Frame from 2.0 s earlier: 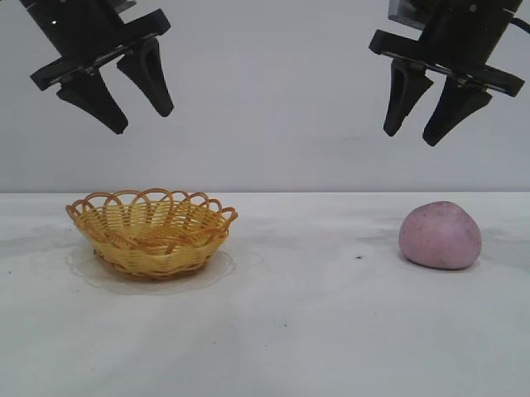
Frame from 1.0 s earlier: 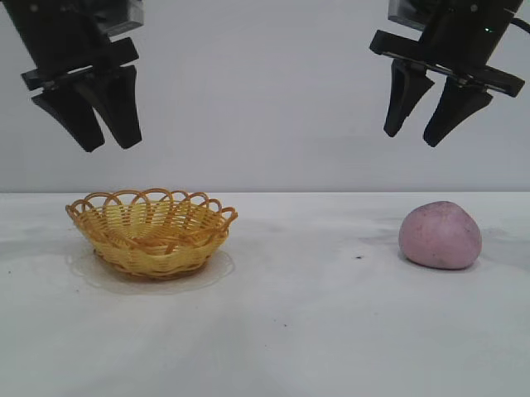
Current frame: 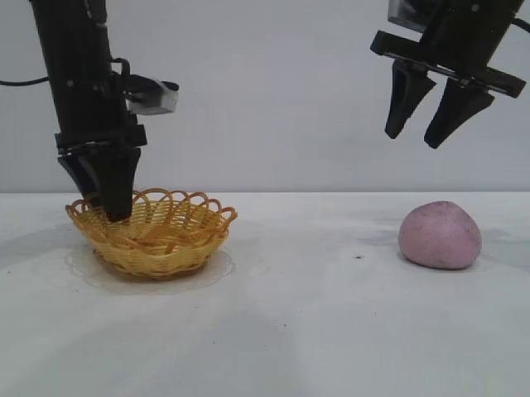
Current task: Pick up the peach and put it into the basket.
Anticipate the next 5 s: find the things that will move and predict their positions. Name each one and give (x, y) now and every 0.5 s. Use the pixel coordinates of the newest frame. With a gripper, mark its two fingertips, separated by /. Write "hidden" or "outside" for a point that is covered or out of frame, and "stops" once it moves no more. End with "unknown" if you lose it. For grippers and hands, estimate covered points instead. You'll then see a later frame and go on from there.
yellow wicker basket: (152, 234) (151, 227) (190, 143) (248, 114) (275, 183) (265, 209) (268, 213) (264, 236) stops
robot's left gripper: (111, 223)/(122, 225) (108, 219)/(109, 219) (121, 133)/(121, 133) (171, 114)/(171, 114) (192, 183)/(192, 183) (186, 213)/(186, 213) (192, 220)/(192, 220) (174, 244)/(209, 226) (130, 195)/(182, 184) (20, 165)/(64, 174) outside

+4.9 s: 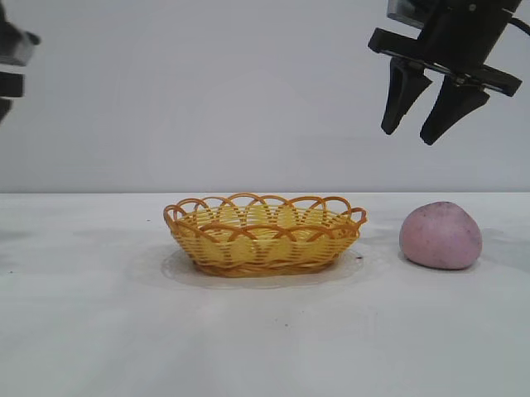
robot's right gripper: (388, 139)/(415, 147) (388, 139)/(415, 147) (388, 140)/(415, 148) (389, 141)/(416, 149) (392, 143)/(420, 151) (393, 143)/(421, 151) (393, 143)/(421, 150) (394, 143)/(421, 150) (406, 151)/(434, 157) (440, 155)/(471, 165) (422, 182)/(452, 191)

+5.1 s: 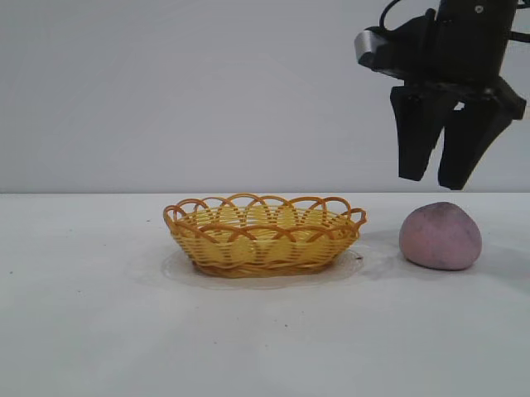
pink peach: (440, 236) (440, 236) (442, 237) (428, 211) (349, 133) (281, 188) (254, 222) stops
robot's right gripper: (413, 184)/(443, 192) (417, 188)/(446, 193) (431, 228)/(445, 230) (442, 208)/(442, 208) (336, 105)/(336, 105) (281, 171)/(281, 171) (258, 174)/(277, 181) (321, 151)/(340, 156) (444, 126)/(463, 131) (528, 136)/outside outside

